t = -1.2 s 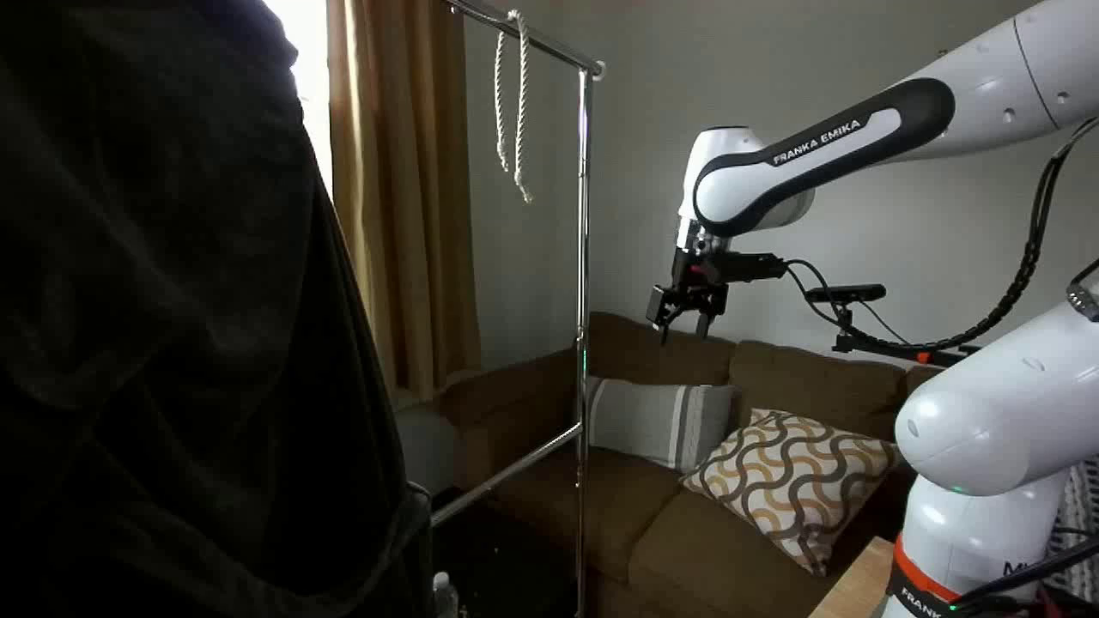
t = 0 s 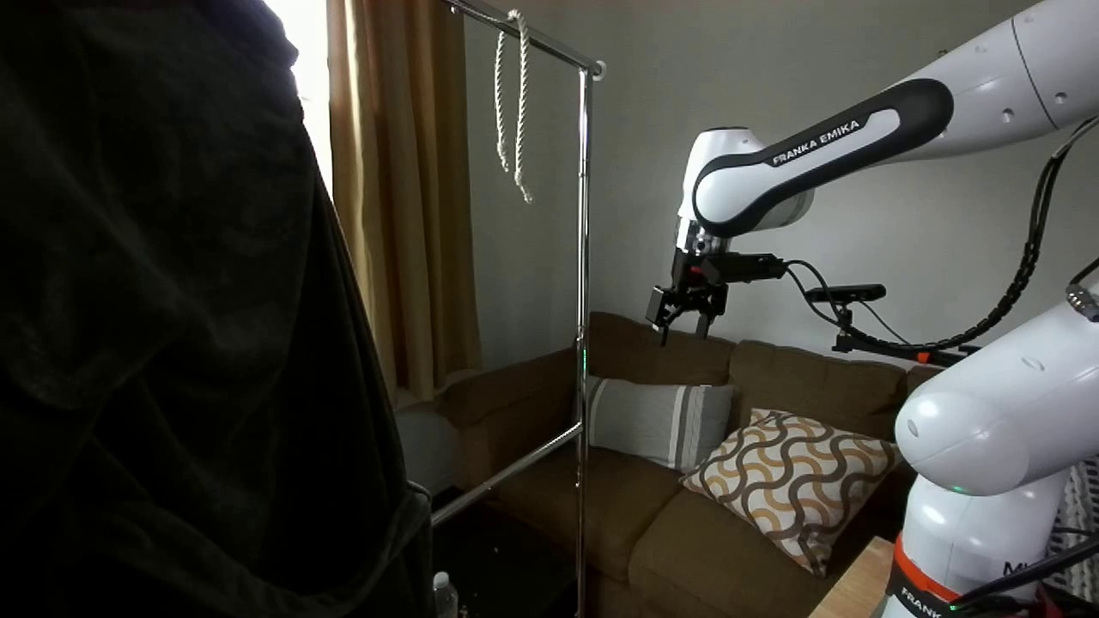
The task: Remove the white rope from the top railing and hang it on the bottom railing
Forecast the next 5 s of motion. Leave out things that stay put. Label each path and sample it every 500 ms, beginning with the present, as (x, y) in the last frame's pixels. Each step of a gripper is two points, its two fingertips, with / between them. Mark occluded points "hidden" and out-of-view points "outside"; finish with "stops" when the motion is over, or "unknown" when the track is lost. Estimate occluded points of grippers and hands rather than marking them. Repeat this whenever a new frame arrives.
white rope: (512, 100) (512, 100) (512, 100) (512, 100) (512, 100) (512, 100) (512, 100) (512, 100) (512, 100) (513, 101) (510, 130)
gripper: (700, 337)/(662, 344) (700, 337)/(662, 344) (700, 337)/(662, 344) (678, 318)/(642, 325) (624, 245)/(592, 250) (596, 189)/(565, 190) (583, 184)/(552, 185) (540, 148)/(509, 147) (527, 93)/(496, 90) (516, 85)/(502, 84) (505, 122)/(503, 122)

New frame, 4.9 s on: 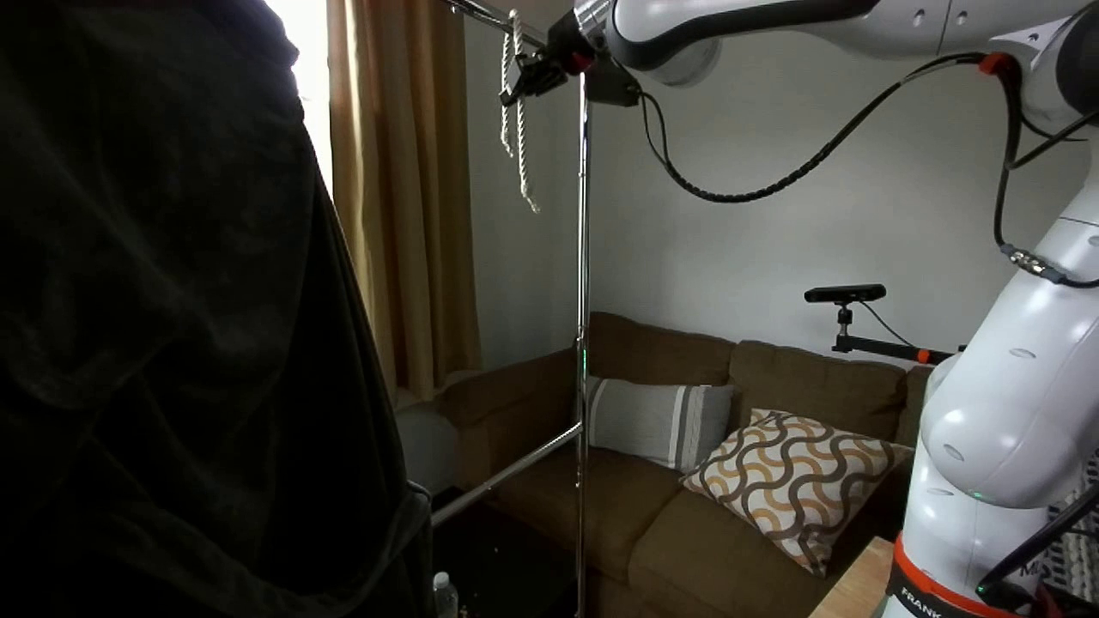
white rope: (515, 103) (497, 205) (492, 300) (540, 331) (525, 324) (552, 338) (554, 385) (551, 454) (551, 452) (545, 474) (542, 497)
gripper: (508, 102)/(505, 101) (500, 198)/(498, 198) (502, 284)/(500, 284) (519, 292)/(517, 292) (535, 280)/(534, 279) (533, 286)/(532, 285) (542, 347)/(540, 346) (545, 414)/(542, 415) (534, 413)/(531, 413) (533, 428)/(530, 429) (544, 461)/(542, 462)

